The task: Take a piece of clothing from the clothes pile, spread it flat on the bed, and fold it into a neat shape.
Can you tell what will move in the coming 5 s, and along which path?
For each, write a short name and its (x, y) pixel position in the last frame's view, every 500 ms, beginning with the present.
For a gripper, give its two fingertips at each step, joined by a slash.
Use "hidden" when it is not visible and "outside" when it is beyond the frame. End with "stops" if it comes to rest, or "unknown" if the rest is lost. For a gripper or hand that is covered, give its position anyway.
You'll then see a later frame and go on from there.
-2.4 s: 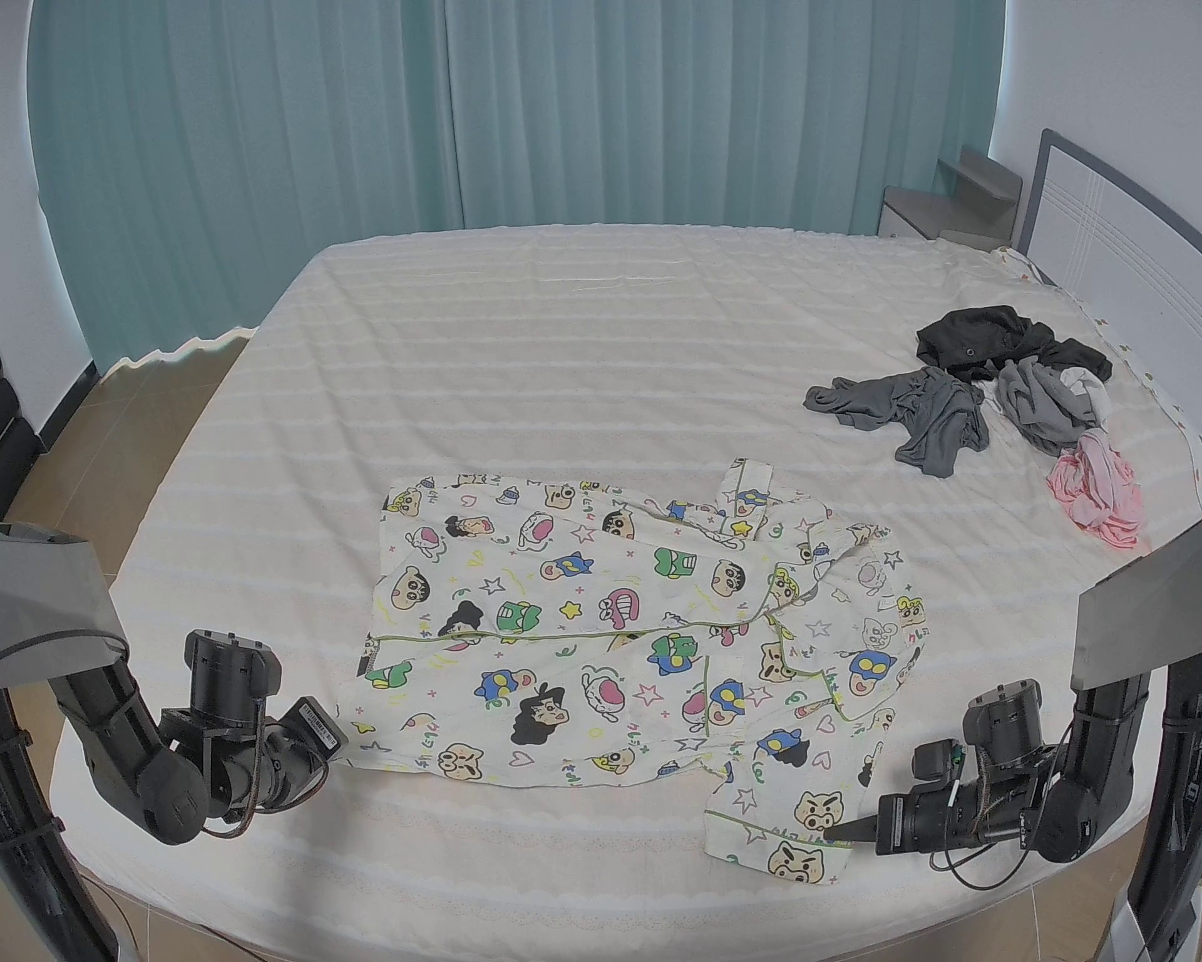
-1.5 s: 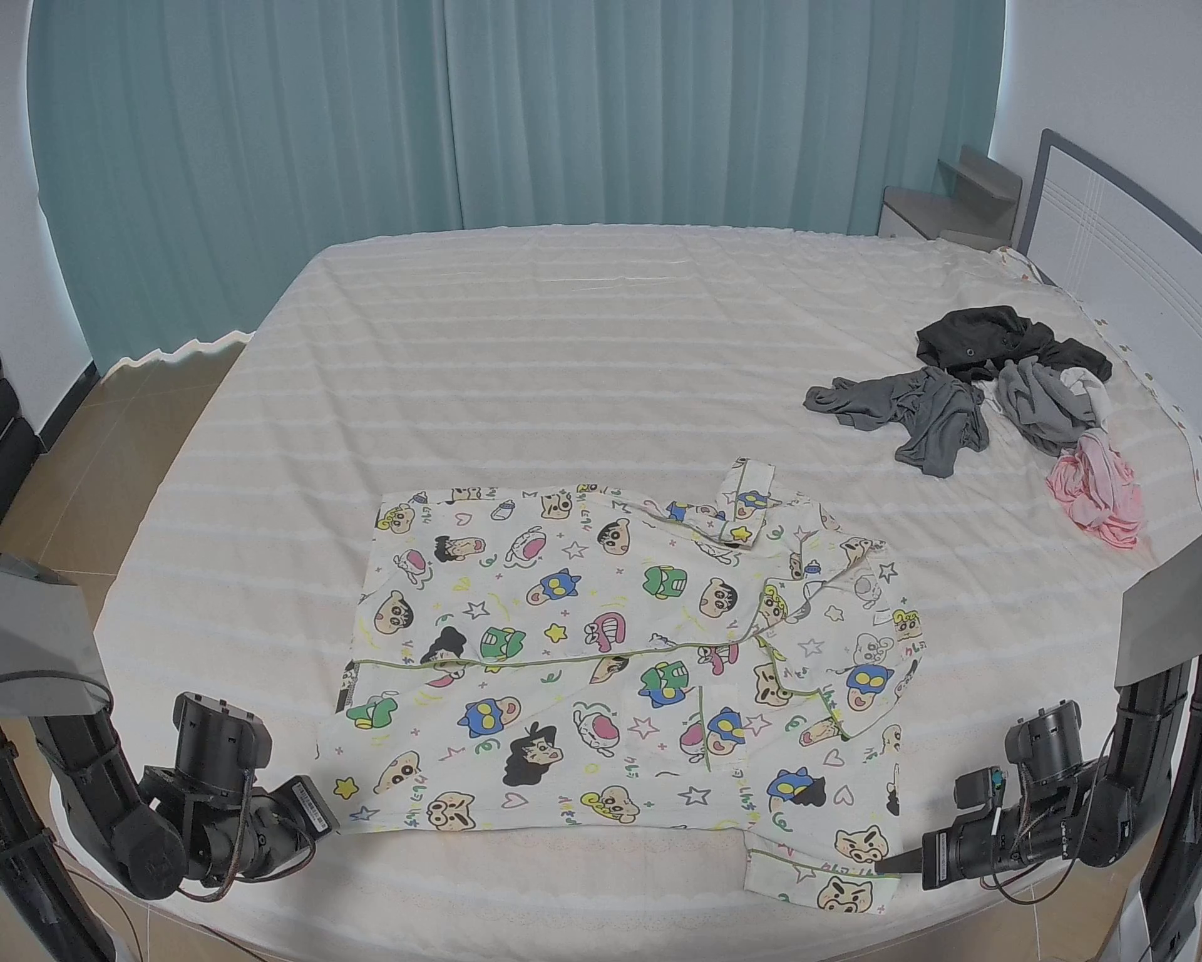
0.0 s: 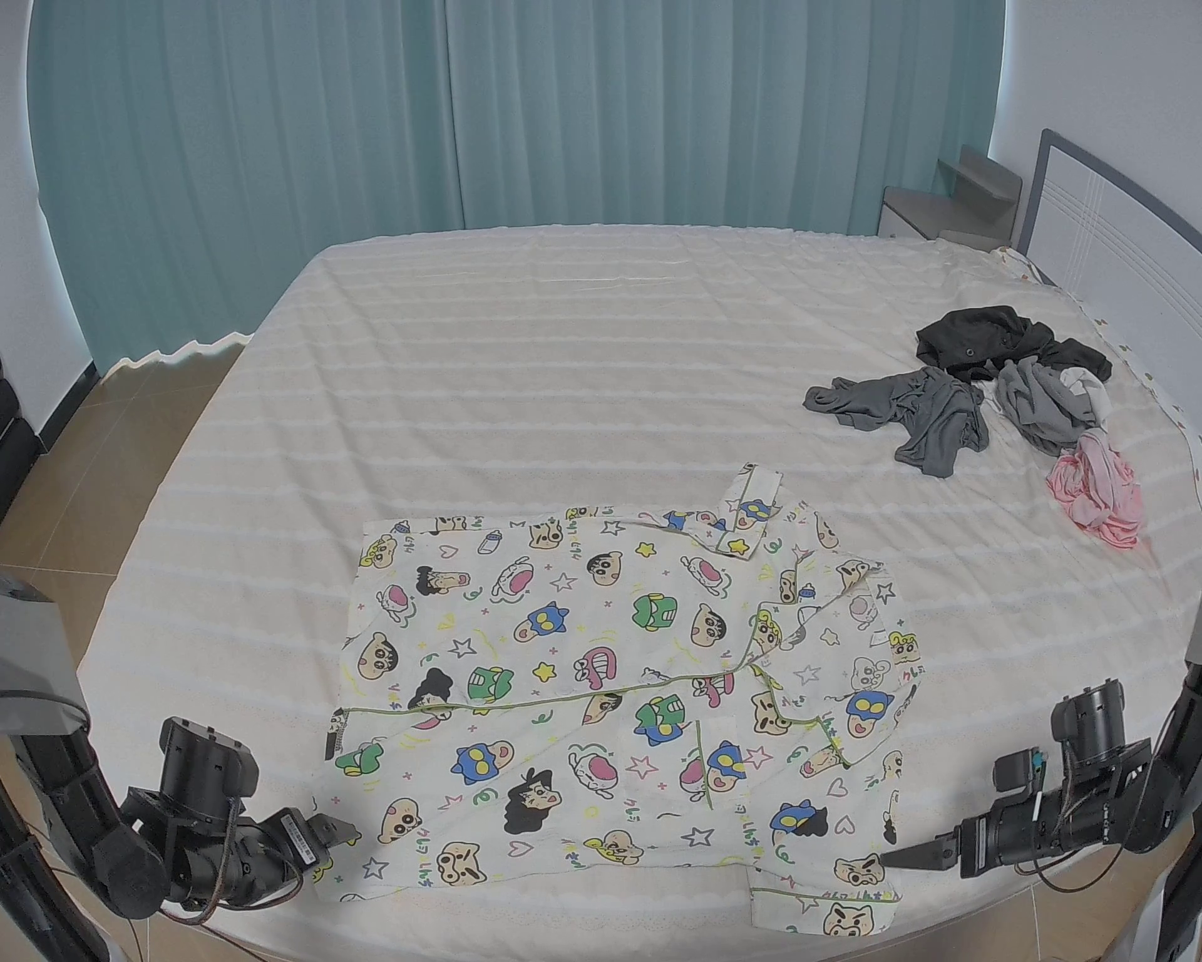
white cartoon-print pajama shirt: (622, 708) (621, 717) (620, 725) (620, 747) (620, 765) stops
robot's left gripper: (284, 873)/(351, 832) (272, 752)/(323, 687) (283, 718)/(314, 638) (282, 725)/(315, 645) (288, 735)/(322, 657) (293, 745)/(329, 668) (292, 748)/(328, 671) (292, 749)/(328, 672) (294, 754)/(331, 677) stops
robot's right gripper: (882, 856)/(936, 836) (857, 663)/(904, 689) (777, 577)/(834, 620) (733, 543)/(788, 595) (700, 544)/(757, 601) (684, 544)/(743, 599) (682, 442)/(735, 501) (690, 512)/(749, 566) (698, 555)/(760, 606) (682, 517)/(741, 570) (679, 506)/(735, 556)

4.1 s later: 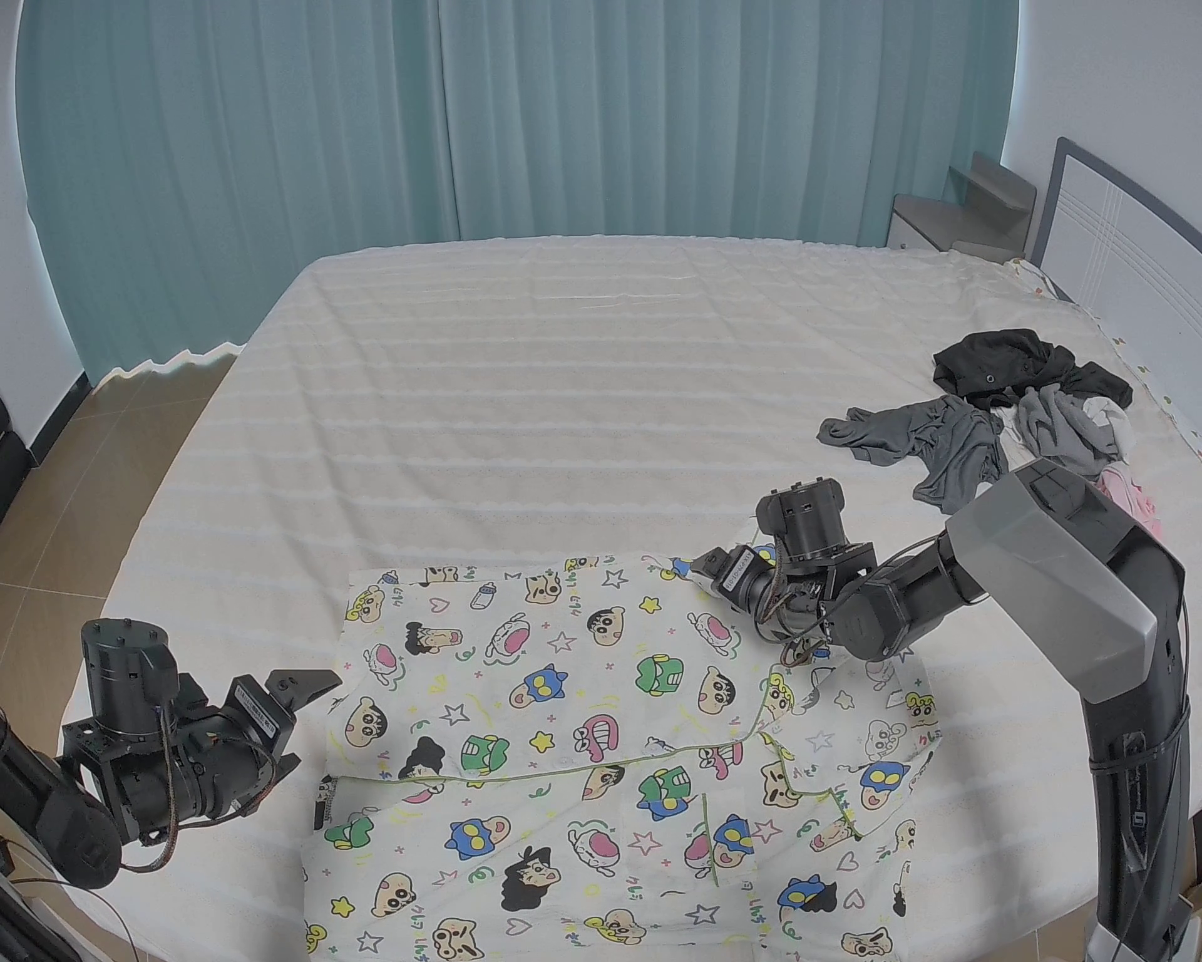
robot's right gripper: (696, 558)/(758, 608) (680, 496)/(738, 549) (681, 501)/(736, 552) (700, 395)/(752, 453) (687, 407)/(751, 451) (670, 349)/(745, 374) (687, 460)/(763, 464) (704, 498)/(778, 511) (767, 499)/(825, 542) (790, 525)/(845, 556) (793, 567)/(809, 571)

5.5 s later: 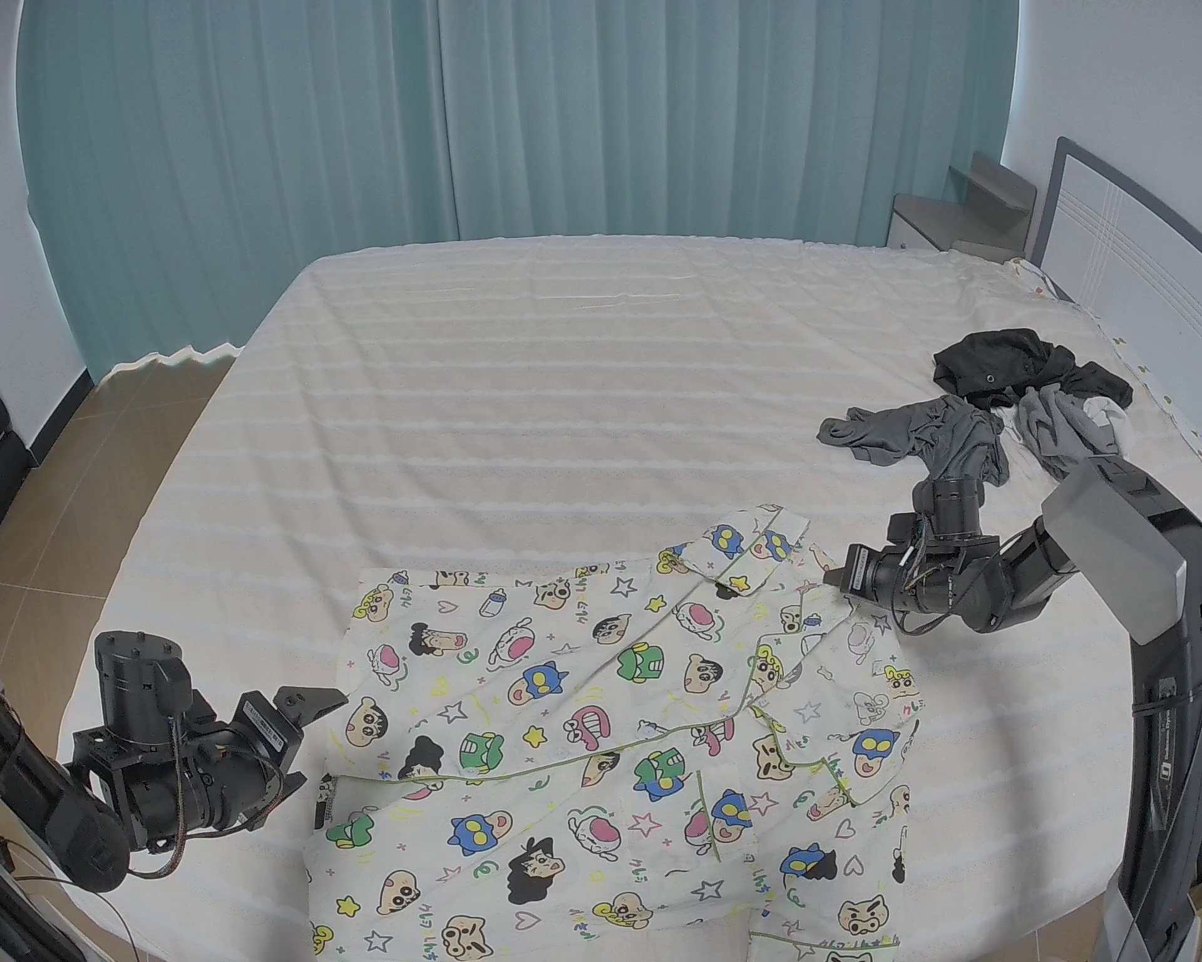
robot's left gripper: (301, 773)/(338, 697) (301, 774)/(338, 698) (301, 773)/(337, 697) (304, 773)/(338, 694) (313, 780)/(346, 701) (313, 779)/(347, 700) (313, 779)/(347, 700) (314, 782)/(348, 703) (314, 783)/(349, 704) (315, 782)/(350, 704) (314, 629)/(360, 555)
robot's right gripper: (826, 568)/(829, 569) (869, 574)/(872, 575) (859, 568)/(898, 587) (800, 480)/(854, 523) (745, 500)/(793, 557) (755, 520)/(797, 582) (751, 555)/(797, 614) (728, 470)/(772, 529) (736, 421)/(790, 473) (745, 505)/(804, 552) (788, 526)/(846, 572)

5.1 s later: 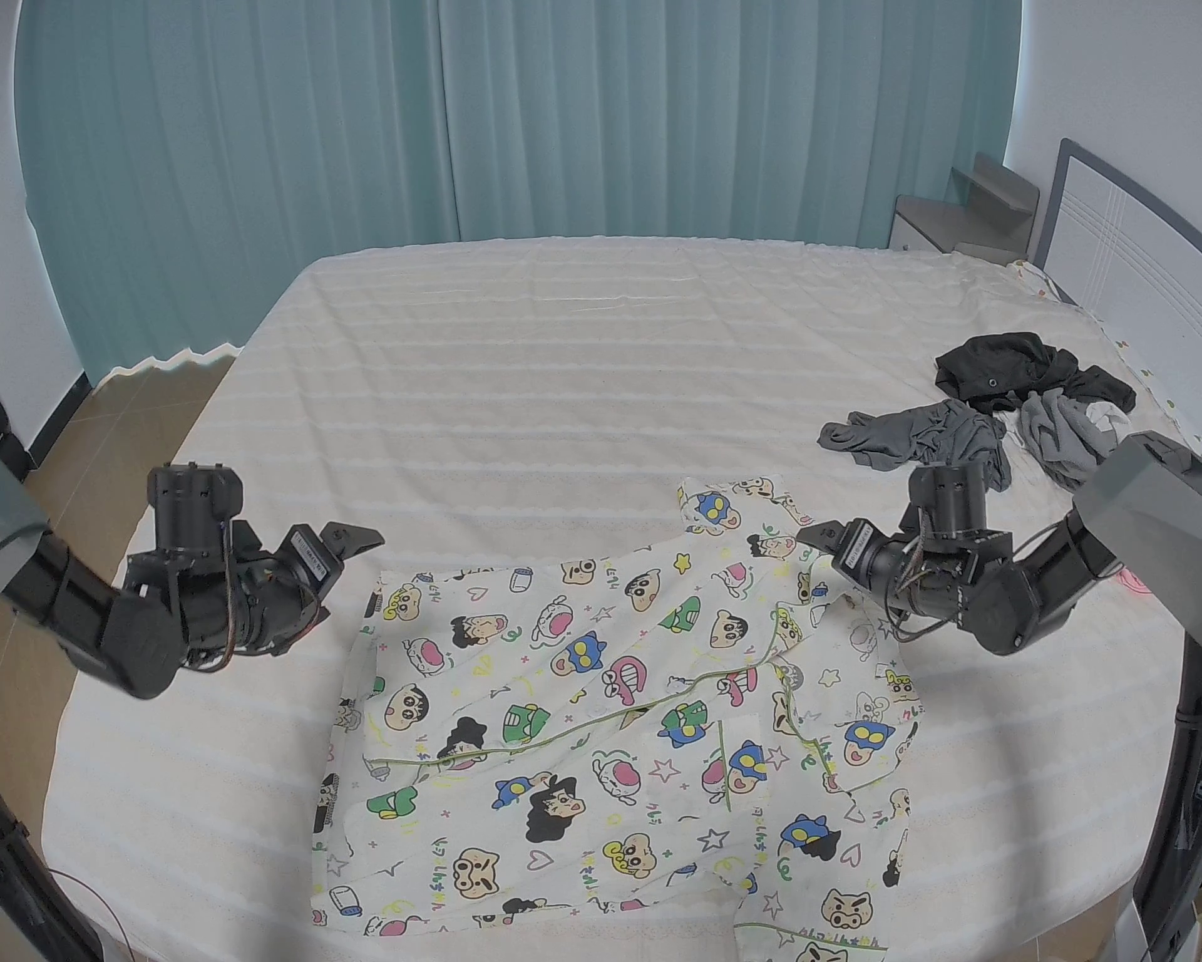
robot's left gripper: (323, 607)/(373, 537) (355, 620)/(415, 579) (380, 627)/(439, 585) (396, 628)/(436, 602) (390, 607)/(393, 605) (360, 564)/(363, 563) (333, 531)/(335, 529) (325, 532)/(327, 530) (300, 565)/(350, 514) (253, 569)/(304, 516) (273, 684)/(328, 629)
robot's right gripper: (800, 527)/(857, 574) (845, 562)/(894, 606) (837, 582)/(886, 623) (836, 584)/(885, 625) (836, 586)/(885, 627) (837, 590)/(886, 631) (859, 595)/(905, 637) (859, 619)/(906, 655) (868, 635)/(914, 670) (874, 642)/(920, 676) (874, 647)/(920, 680)

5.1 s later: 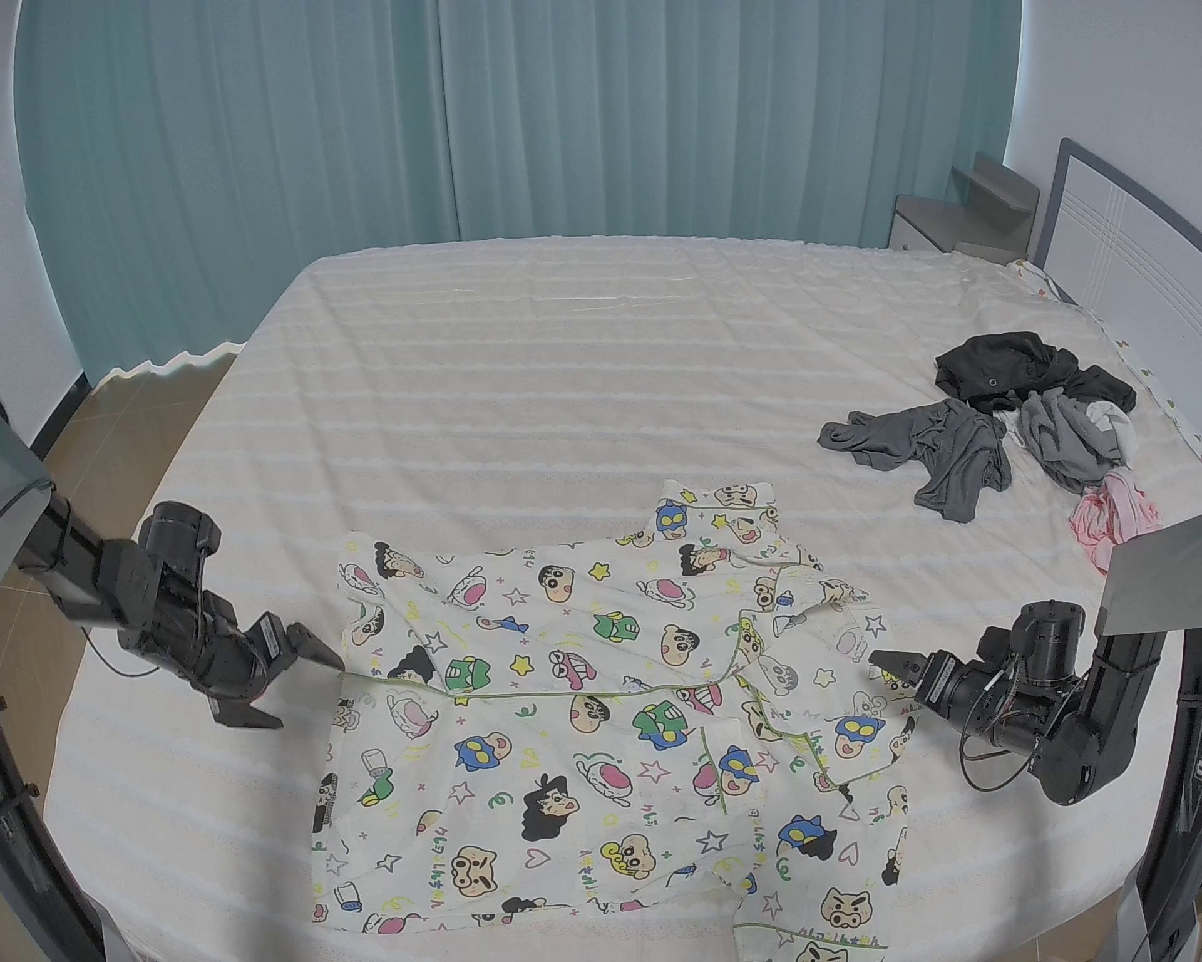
robot's left gripper: (278, 718)/(335, 662) (310, 793)/(360, 725) (329, 821)/(385, 763) (335, 814)/(391, 758) (338, 836)/(401, 793) (367, 819)/(373, 816) (351, 790)/(354, 788) (318, 748)/(321, 746) (312, 719)/(315, 717) (276, 744)/(332, 697) (295, 798)/(350, 750)

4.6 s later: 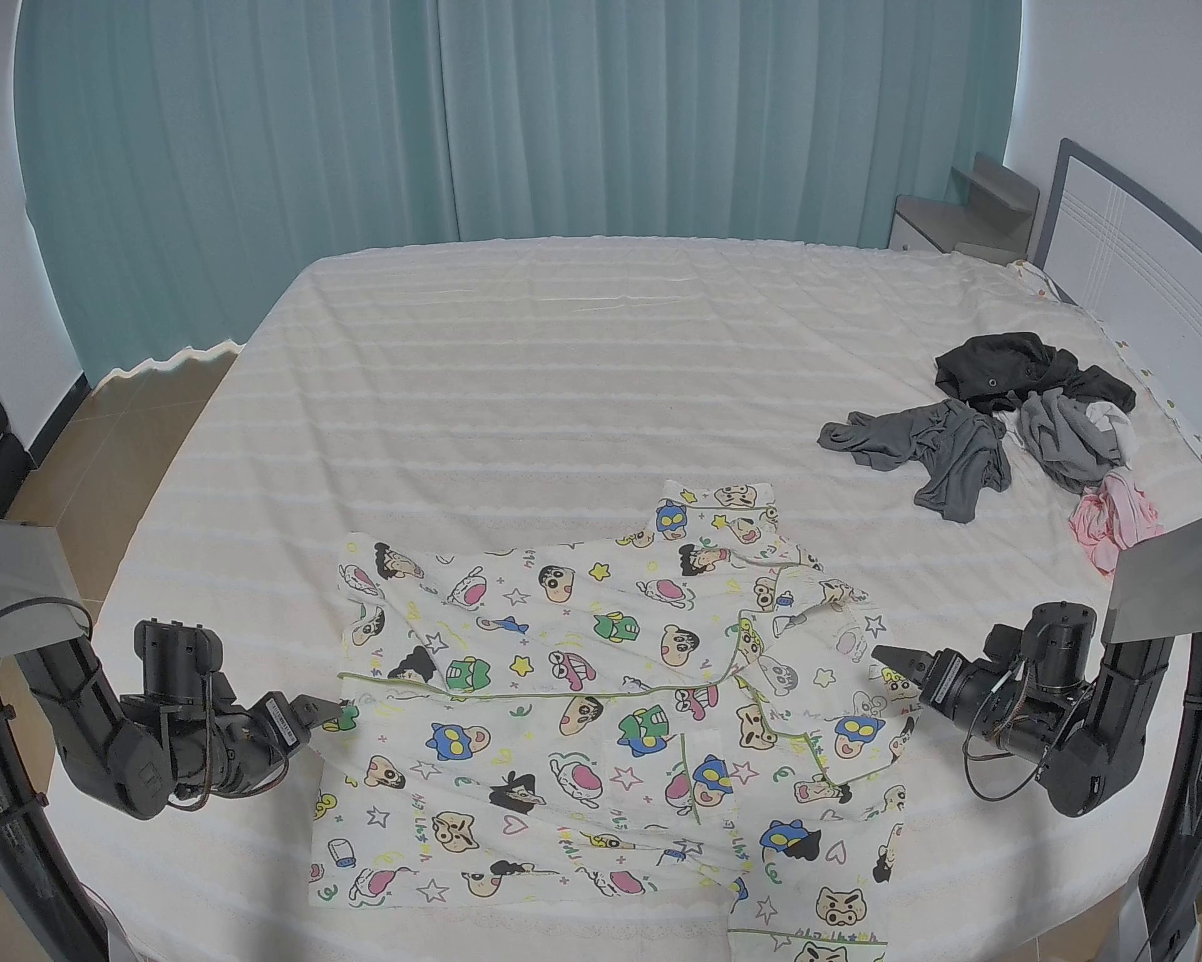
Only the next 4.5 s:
white cartoon-print pajama shirt: (616, 720) (616, 720) (620, 663) (622, 647) (624, 631) (625, 622) stops
robot's left gripper: (279, 756)/(334, 709) (301, 813)/(357, 766) (310, 871)/(368, 826) (312, 822)/(367, 764) (343, 803)/(406, 749) (353, 779)/(414, 721) (362, 767)/(406, 724) (368, 747)/(371, 743) (342, 736)/(345, 733) (331, 738)/(334, 735)
robot's right gripper: (877, 642)/(922, 674) (886, 676)/(934, 705) (882, 718)/(933, 741) (868, 731)/(921, 751) (866, 733)/(919, 753) (866, 734)/(919, 753) (864, 740)/(918, 759) (848, 764)/(904, 780) (817, 787)/(877, 795) (789, 813)/(846, 812)

